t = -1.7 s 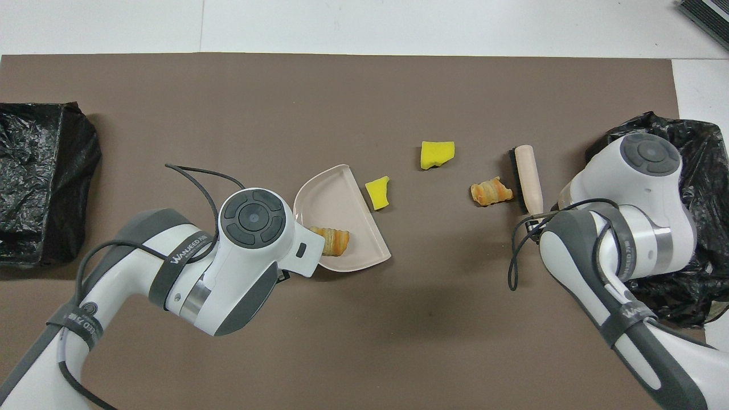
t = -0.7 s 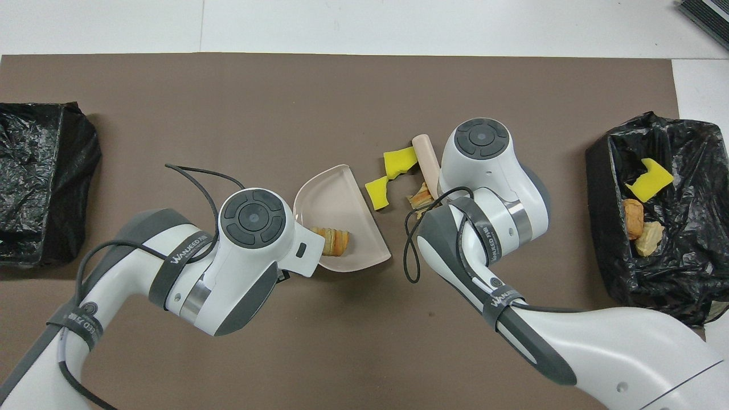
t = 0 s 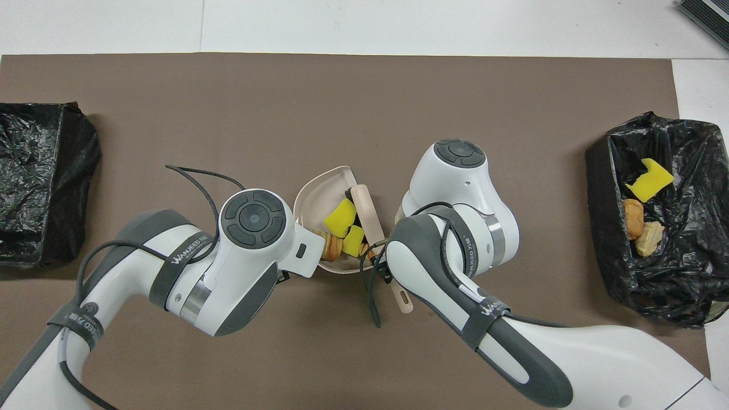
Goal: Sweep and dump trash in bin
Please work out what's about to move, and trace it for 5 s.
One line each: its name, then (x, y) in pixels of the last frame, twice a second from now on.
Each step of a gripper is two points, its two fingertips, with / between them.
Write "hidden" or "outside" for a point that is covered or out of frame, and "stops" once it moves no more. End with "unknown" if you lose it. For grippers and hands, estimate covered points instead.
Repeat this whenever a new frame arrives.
beige dustpan: (331, 224) (331, 224) (330, 224) (298, 214) (246, 202) (148, 190) (39, 198) (0, 198) hidden hidden hidden
beige hand brush: (380, 244) (371, 238) (388, 238) (448, 236) (493, 246) (480, 289) (417, 304) (360, 335) (354, 346) stops
yellow sponge piece: (339, 216) (335, 205) (334, 195) (311, 184) (268, 171) (174, 159) (66, 165) hidden hidden (4, 158) (1, 158)
yellow sponge piece: (353, 240) (355, 240) (360, 232) (333, 222) (284, 213) (188, 203) (72, 212) (0, 219) hidden (5, 191) (17, 191)
striped croissant piece: (326, 245) (328, 242) (328, 241) (295, 229) (243, 216) (145, 203) (33, 211) hidden hidden hidden (3, 240)
golden pastry piece: (369, 249) (369, 253) (367, 254) (334, 248) (282, 242) (183, 234) (65, 247) (0, 244) hidden (10, 240) (19, 239)
robot's left gripper: (273, 256)/(268, 242) (273, 256)/(267, 242) (272, 255)/(267, 241) (245, 236)/(243, 221) (172, 212)/(171, 195) (62, 202)/(61, 184) outside outside outside outside outside
robot's right gripper: (397, 275)/(387, 279) (382, 274)/(372, 276) (401, 277)/(390, 279) (482, 258)/(471, 260) (518, 284)/(506, 286) (500, 336)/(487, 339) (423, 352)/(410, 352) (360, 379)/(348, 379) (363, 387)/(351, 388) (374, 384)/(342, 387) (417, 332)/(367, 335)

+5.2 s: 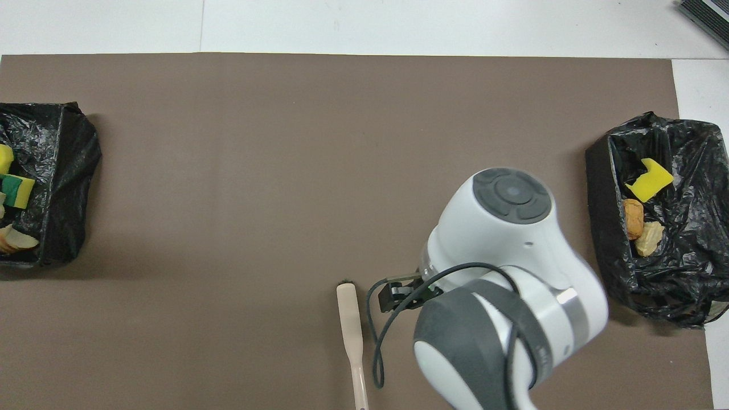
beige dustpan: hidden (9, 169) (130, 177) (217, 189) (282, 190) (315, 176) (329, 166) stops
robot's left gripper: outside outside (49, 211)/(40, 195) (187, 244)/(174, 235) (254, 244)/(241, 238) (304, 231)/(290, 228) (342, 220)/(328, 220) (351, 208)/(319, 212) (316, 211)/(271, 212) (215, 235)/(170, 233) (139, 228)/(90, 225)
robot's right gripper: (446, 304)/(395, 310) (539, 236)/(490, 250) (594, 218)/(543, 230) (628, 200)/(576, 208) (699, 202)/(641, 202) (700, 214)/(640, 213) (699, 216)/(638, 212) (705, 214)/(643, 209) (687, 199)/(625, 196) stops

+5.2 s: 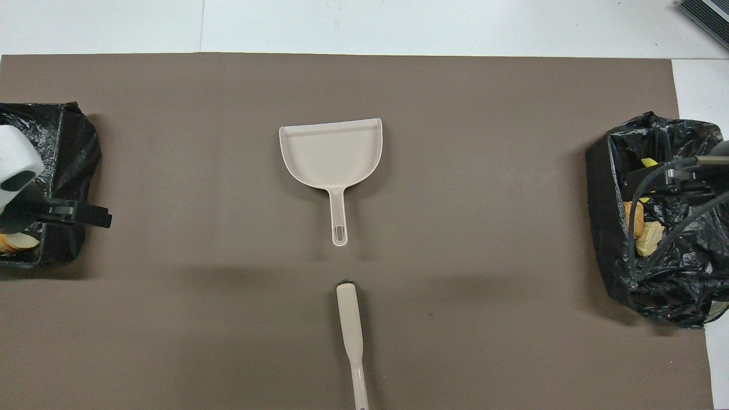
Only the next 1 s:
robot's left gripper: (106, 219)/(53, 215) (48, 200)/outside (46, 195)/outside

